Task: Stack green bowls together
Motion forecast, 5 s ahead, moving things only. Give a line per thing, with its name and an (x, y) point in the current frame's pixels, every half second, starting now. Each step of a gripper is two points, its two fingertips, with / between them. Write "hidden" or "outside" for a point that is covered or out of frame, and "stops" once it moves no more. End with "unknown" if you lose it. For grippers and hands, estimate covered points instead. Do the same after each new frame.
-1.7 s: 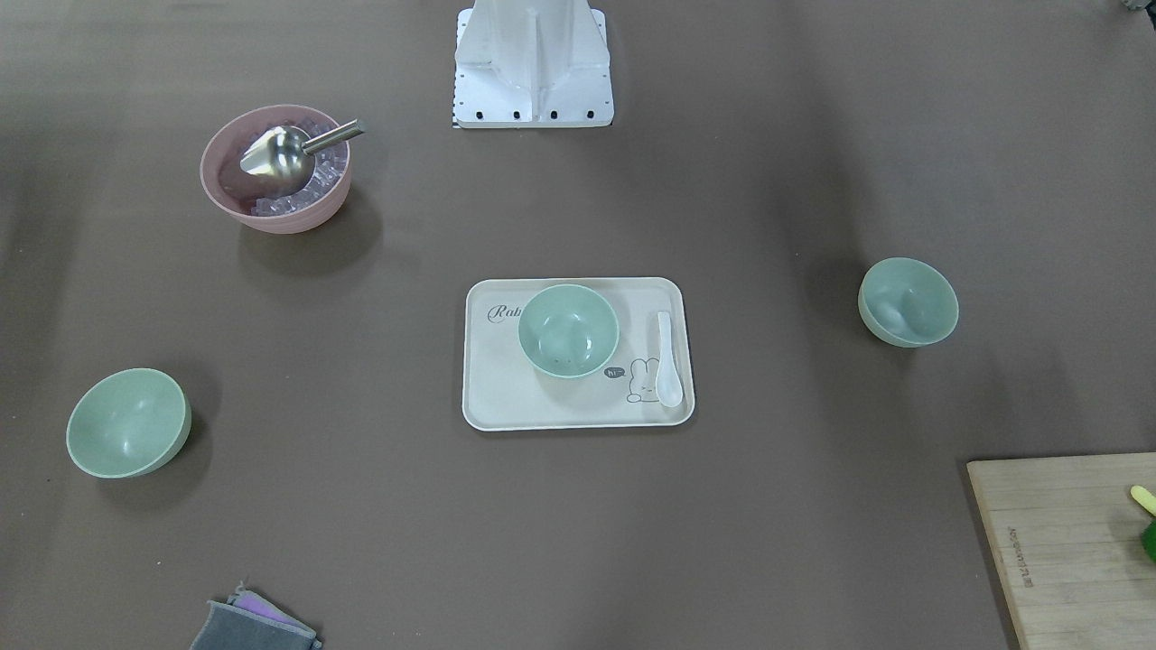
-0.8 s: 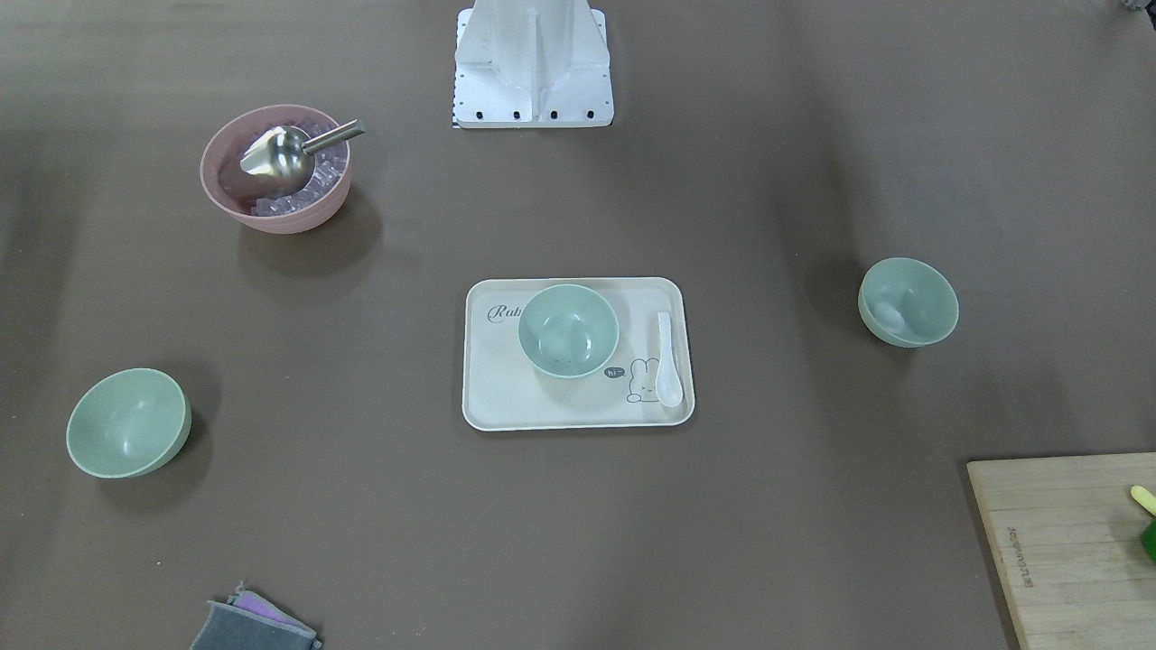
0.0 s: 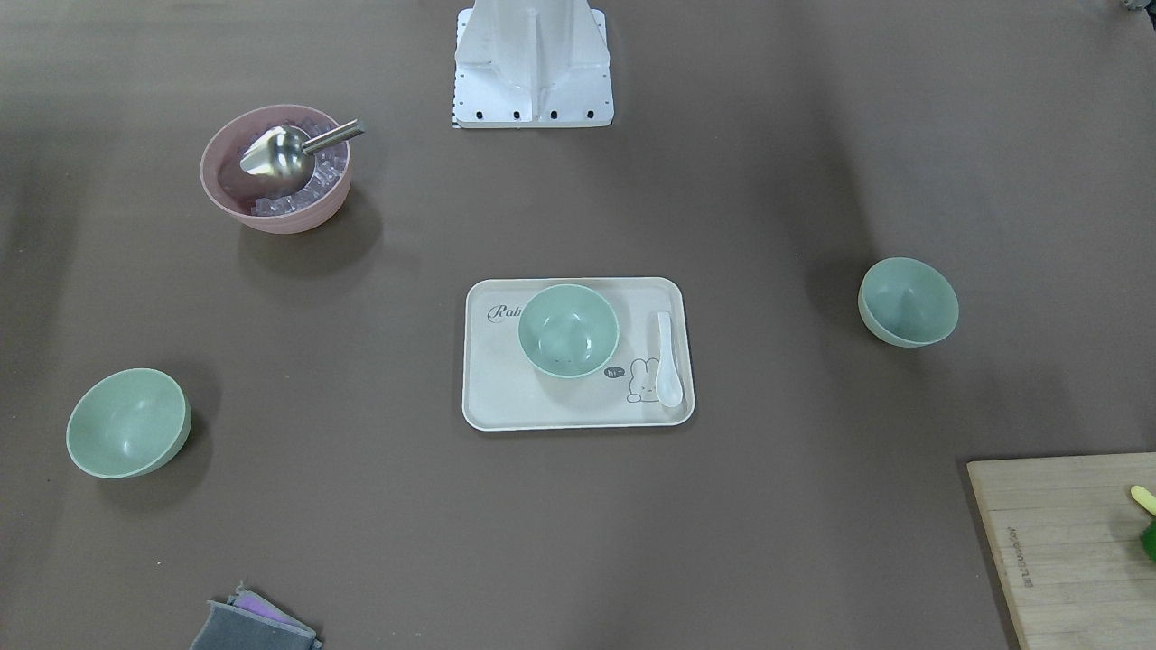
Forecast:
green bowl: (128, 422) (128, 422) (128, 422) (128, 422) (128, 422) (128, 422) (128, 422) (128, 422) (137, 421) (149, 419) (166, 417)
robot's left gripper: outside outside outside outside/(1133, 238) (1130, 269)/(1074, 264) (1082, 283)/(1027, 282) (1041, 289)/(986, 289) (1034, 291)/(979, 292) (1032, 290)/(978, 291) (1031, 289)/(977, 290) (995, 291)/(942, 291)
robot's right gripper: outside outside outside outside outside (50, 431)/outside (97, 448)/(16, 476) (98, 436)/(26, 459) (100, 435)/(56, 450) (96, 433)/(91, 435) (120, 435)/(116, 436)

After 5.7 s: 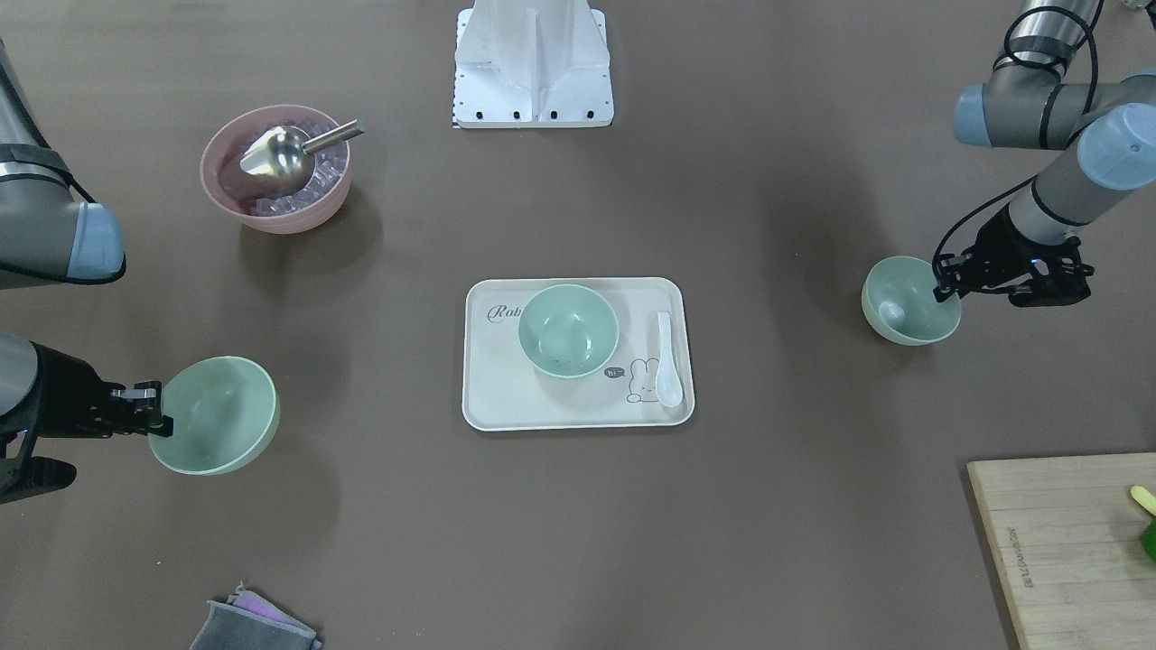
green bowl: (213, 415) (273, 391) (359, 360) (453, 330) (517, 311) (546, 303) (555, 304) (565, 305) (573, 307) (573, 315) (573, 324)
green bowl: (910, 300) (886, 288) (858, 280) (835, 273) (823, 267) (815, 263) (808, 261) (802, 258) (789, 258) (743, 266) (697, 274)
robot's left gripper: (952, 297)/(933, 297) (928, 292)/(925, 292) (894, 286)/(890, 286) (872, 276)/(869, 276) (862, 274)/(858, 274) (851, 269)/(848, 269) (837, 266)/(834, 265) (835, 264)/(832, 264) (835, 264)/(832, 263) (831, 261)/(828, 261) (763, 272)/(760, 272)
robot's right gripper: (170, 429)/(166, 430) (217, 407)/(214, 407) (318, 366)/(314, 366) (413, 335)/(410, 336) (476, 314)/(473, 314) (504, 308)/(500, 308) (520, 313)/(517, 313) (525, 312)/(522, 312) (529, 309)/(524, 309) (545, 315)/(486, 318) (397, 349)/(332, 351)

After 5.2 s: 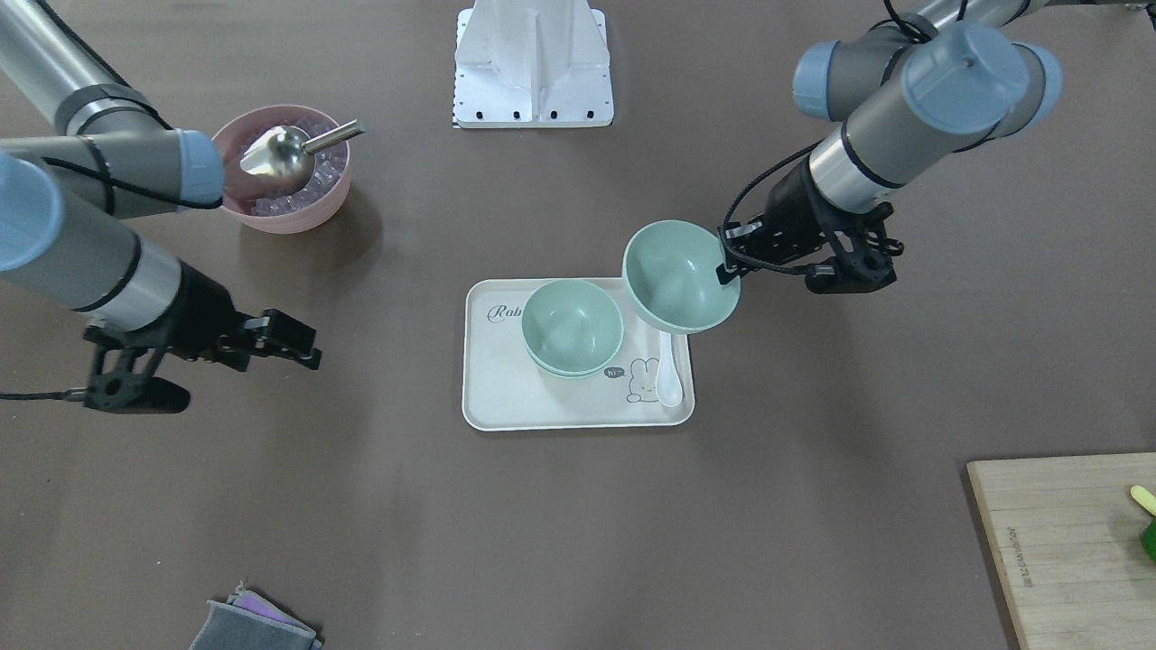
green bowl: (681, 276) (632, 276) (582, 276) (555, 283) (556, 297) (566, 309) (574, 320) stops
robot's left gripper: (726, 278)/(723, 278) (654, 276)/(650, 276) (614, 276)/(610, 276) (603, 285)/(599, 285) (600, 297)/(596, 297) (604, 298)/(597, 298) (629, 297)/(578, 295) (712, 288)/(647, 286) (894, 285)/(819, 278) (1132, 258)/(1048, 243) outside/(1154, 197)
robot's right gripper: (319, 362)/(253, 365) (140, 375)/(71, 383) (79, 371)/(8, 382) (76, 370)/(5, 382) (77, 370)/(6, 382) (77, 370)/(6, 382) (78, 370)/(7, 382) (49, 374)/outside outside outside outside

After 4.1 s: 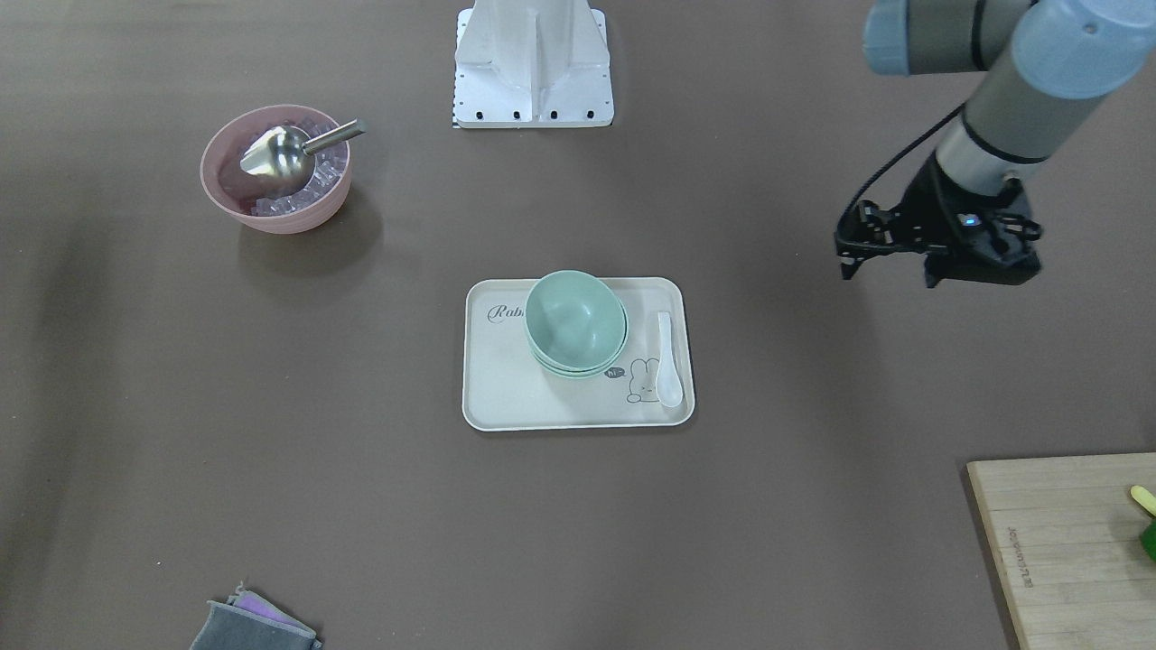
robot's left gripper: (919, 284)/(843, 276) (1149, 252)/(1066, 237) outside outside outside outside outside stops

